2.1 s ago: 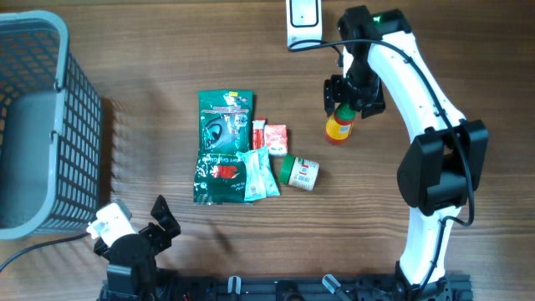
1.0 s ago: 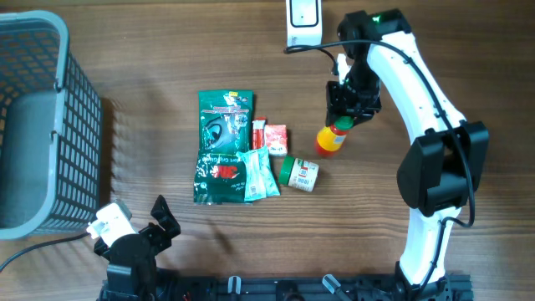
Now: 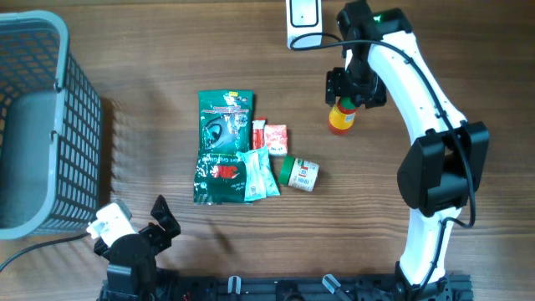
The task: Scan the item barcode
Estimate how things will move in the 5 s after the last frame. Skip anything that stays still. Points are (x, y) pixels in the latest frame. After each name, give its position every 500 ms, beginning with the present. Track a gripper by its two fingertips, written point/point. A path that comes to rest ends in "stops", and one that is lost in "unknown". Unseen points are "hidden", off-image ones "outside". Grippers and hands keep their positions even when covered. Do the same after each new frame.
red and yellow sauce bottle with green cap: (344, 115) (346, 121) (324, 129) (292, 94) (284, 47) (281, 0) (296, 6) (318, 11) hidden hidden (522, 133)
robot's right gripper: (332, 104)/(363, 106) (339, 113)/(357, 114) (321, 121)/(338, 124) (296, 90)/(311, 94) (273, 16)/(285, 10) outside (295, 14)/(301, 9) (384, 4)/(398, 5) (516, 41)/(531, 54) outside outside

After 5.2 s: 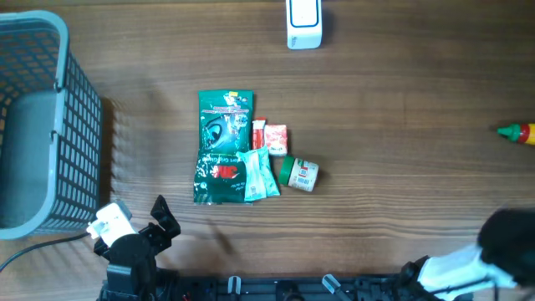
small jar with green lid: (299, 173) (299, 173) (299, 173) (299, 177) (298, 181) (302, 179) (304, 179) (302, 179) (294, 184) (290, 186) (290, 187)
robot's right gripper: outside (365, 80)/(405, 106) (297, 146)/(334, 154) (279, 163)/(312, 168) (279, 189)/(314, 193) (287, 155)/(326, 152) (349, 125)/(401, 140) (324, 154)/(346, 188) (290, 162)/(306, 199) (314, 142)/(330, 179) (327, 169)/(341, 211)

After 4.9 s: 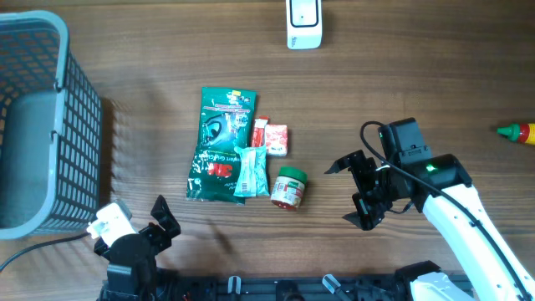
small jar with green lid: (289, 187) (292, 188) (289, 187) (287, 187) (283, 190) (280, 187) (277, 182) stops
robot's right gripper: (327, 174)/(344, 215) (320, 167)/(323, 210) (303, 166)/(304, 209) (297, 172)/(299, 212) (287, 172)/(291, 213) (282, 164)/(293, 198) (280, 163)/(302, 187) (299, 159)/(307, 202) (279, 165)/(286, 206) (273, 158)/(280, 199) (270, 164)/(278, 204)

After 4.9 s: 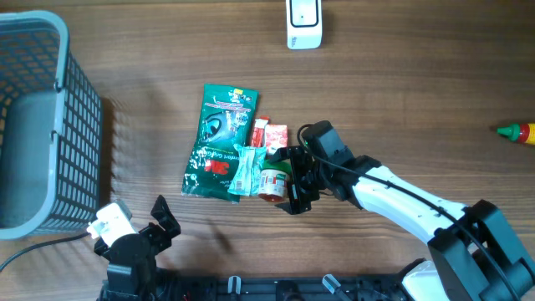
small jar with green lid: (274, 181) (277, 175) (279, 169) (281, 166) (280, 166) (279, 164) (278, 160) (278, 156) (283, 147) stops
small red and white box: (275, 140) (275, 138) (275, 136) (275, 135) (275, 135) (275, 134) (275, 132) (275, 129) (271, 118) stops
robot's right gripper: (270, 165)/(277, 204) (272, 159)/(285, 196) (275, 149)/(296, 179) (286, 153)/(307, 184) (289, 177)/(289, 177) (283, 198)/(283, 198) (281, 192)/(281, 192) (286, 182)/(286, 182) (301, 159)/(301, 159) (309, 157)/(312, 160) (309, 102)/(344, 128)

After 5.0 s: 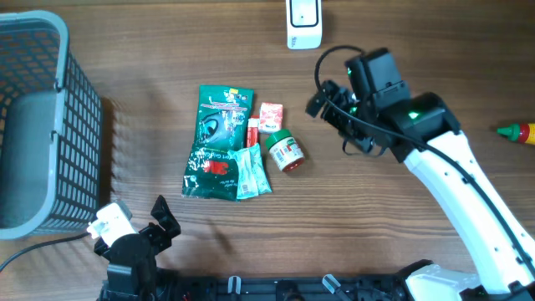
small jar with green lid: (284, 150) (281, 152) (283, 150) (282, 151) (282, 151) (282, 152) (283, 152) (295, 157) (308, 163) (310, 165) (328, 133)
robot's right gripper: (309, 102)/(344, 128) (284, 126)/(315, 152) (278, 130)/(306, 159) (277, 131)/(303, 161) (275, 133)/(298, 165) (276, 131)/(298, 164) (270, 141)/(293, 171) (271, 140)/(293, 163) (290, 151)/(316, 172) (293, 159)/(322, 174) (303, 120)/(336, 129)

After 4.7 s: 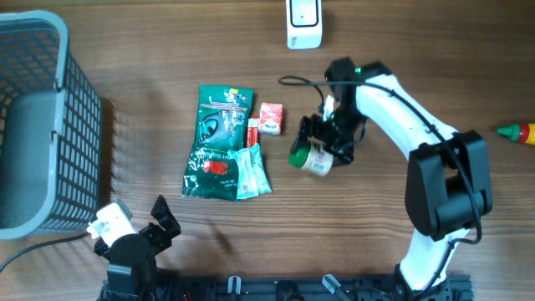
small jar with green lid: (311, 159) (339, 116) (357, 76) (336, 52) (314, 28) (306, 16) (305, 9) (304, 6) (348, 22) (422, 50) (495, 78)
robot's right gripper: (294, 151)/(323, 164) (318, 119)/(354, 126) (323, 83)/(364, 89) (311, 50)/(350, 58) (293, 27)/(331, 30) (287, 18)/(323, 14) (287, 4)/outside outside outside outside (522, 66)/outside

